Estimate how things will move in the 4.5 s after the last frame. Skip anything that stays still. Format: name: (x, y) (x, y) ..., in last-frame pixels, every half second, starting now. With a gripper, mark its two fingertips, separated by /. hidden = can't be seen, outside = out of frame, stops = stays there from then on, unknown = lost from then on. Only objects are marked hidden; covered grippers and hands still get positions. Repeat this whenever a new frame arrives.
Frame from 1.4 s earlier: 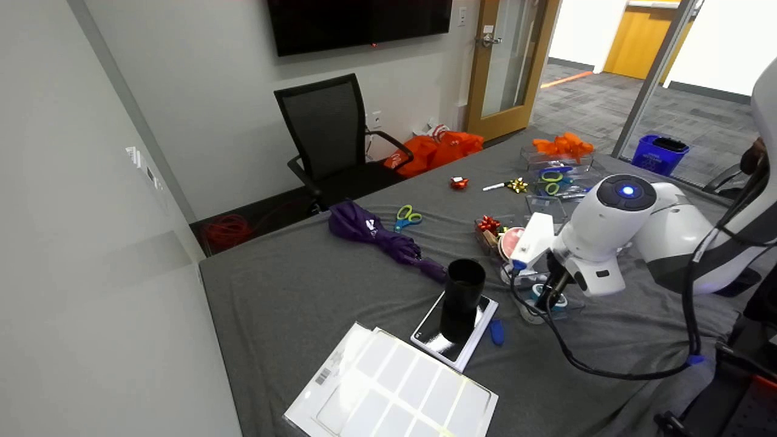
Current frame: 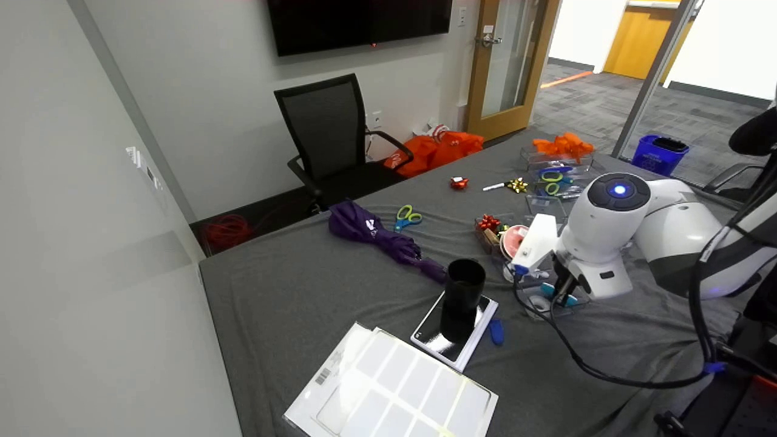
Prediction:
blue ribbon spool: (559, 294) (554, 303) (549, 313) (541, 323) (544, 327) (547, 328) (545, 330) (538, 326) (541, 340) (541, 346)
red ribbon spool: (520, 243) (525, 248) (530, 253) (534, 256) (534, 256) (534, 255) (533, 252) stops
red gift bow: (489, 223) (496, 227) (502, 231) (505, 233) (505, 233) (505, 232) (505, 229) stops
clear tape dispenser: (521, 272) (525, 277) (529, 282) (533, 285) (533, 285) (532, 284) (531, 281) (528, 278) stops
gripper: (554, 300)/(558, 291) (574, 318)/(576, 309) (564, 318)/(566, 309) (552, 334)/(552, 323) (558, 335)/(555, 323) (558, 334)/(554, 323) (558, 341)/(555, 331) (545, 336)/(544, 325) (545, 355)/(543, 326) (562, 379)/(552, 336)

